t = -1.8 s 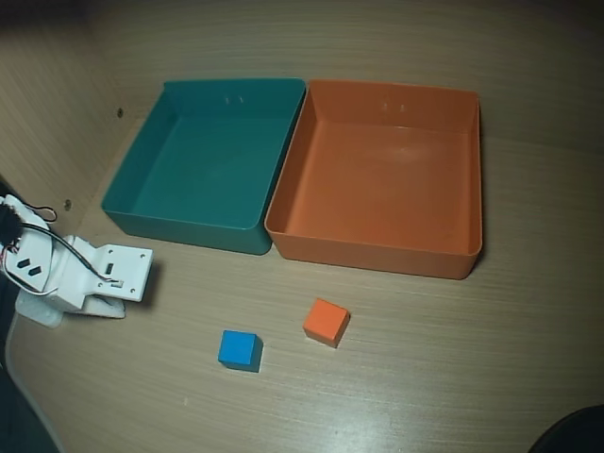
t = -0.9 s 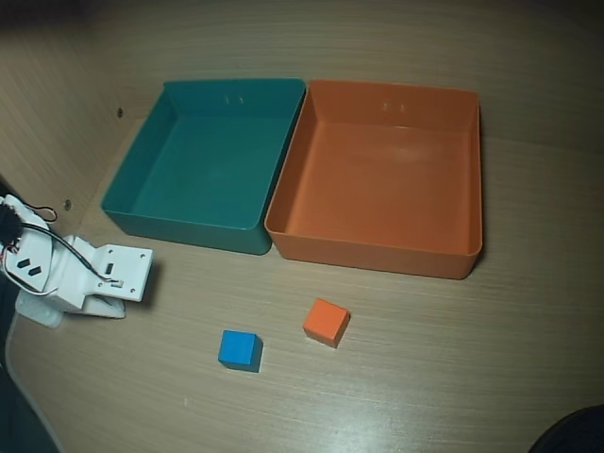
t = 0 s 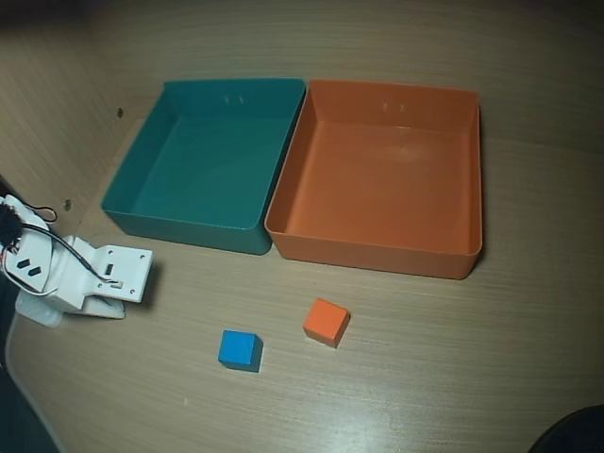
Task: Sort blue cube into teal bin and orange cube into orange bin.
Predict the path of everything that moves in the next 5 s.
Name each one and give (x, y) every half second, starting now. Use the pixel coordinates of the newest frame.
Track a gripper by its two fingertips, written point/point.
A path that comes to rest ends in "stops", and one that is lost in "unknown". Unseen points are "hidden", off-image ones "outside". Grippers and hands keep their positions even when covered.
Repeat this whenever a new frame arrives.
blue cube: (241, 351) (241, 351) (241, 351) (241, 351) (241, 351) (241, 351) hidden hidden hidden hidden (215, 166)
gripper: (121, 319)/(122, 318) (121, 319)/(122, 318) (121, 319)/(122, 318) (111, 305)/(125, 271) (159, 312)/(178, 266) (222, 389)/(235, 342) (239, 379)/(247, 332) (243, 372)/(248, 329) (244, 372)/(246, 349) (254, 356)/(258, 328) (230, 163)/(227, 147)

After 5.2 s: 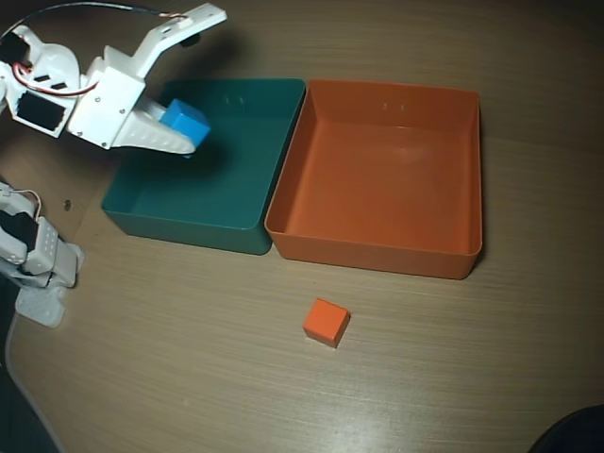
blue cube: (184, 127) (168, 150) (200, 161) (206, 184) stops
gripper: (196, 148)/(191, 135) (183, 166)/(173, 157) (213, 173)/(202, 162) (215, 167)/(197, 144) (216, 168)/(202, 151) (214, 163)/(214, 162) (242, 147)/(241, 146) (284, 298)/(284, 297) (318, 351)/(328, 296) (318, 357)/(326, 298) (318, 351)/(333, 291)

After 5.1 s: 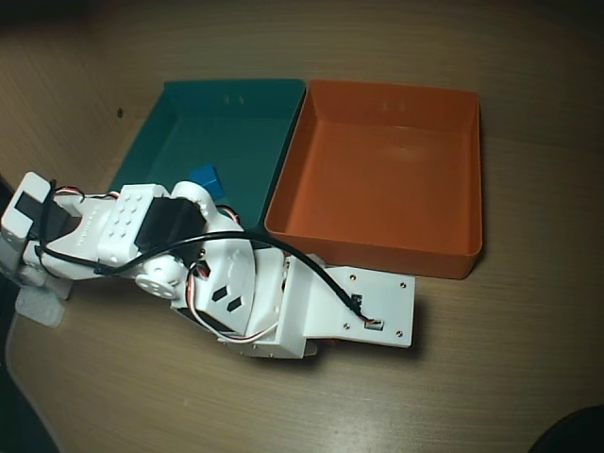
orange cube: (327, 323) hidden hidden hidden hidden (301, 244) (316, 164) (344, 123) (361, 149) (356, 167) (351, 183)
gripper: (318, 351)/(334, 292) (343, 359)/(363, 302) (343, 359)/(363, 304) (327, 353)/(336, 330) (325, 348)/(333, 324) (328, 292)/(338, 260) (349, 168)/(348, 142) (384, 142)/(379, 119) (392, 162)/(387, 141) (392, 163)/(384, 129) (391, 162)/(380, 117)

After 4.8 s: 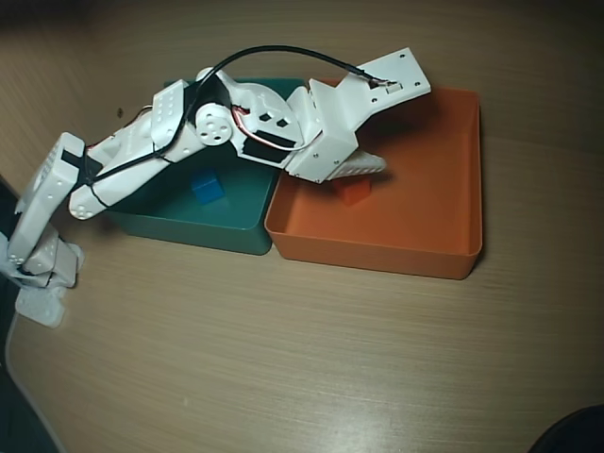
gripper: (391, 162)/(380, 117) (391, 162)/(380, 118) (390, 162)/(390, 161) (348, 162)/(348, 161) (277, 139)/(277, 138) (205, 167)/(204, 166) (143, 264)/(144, 263) (147, 311)/(147, 310) (122, 318)/(123, 318) stops

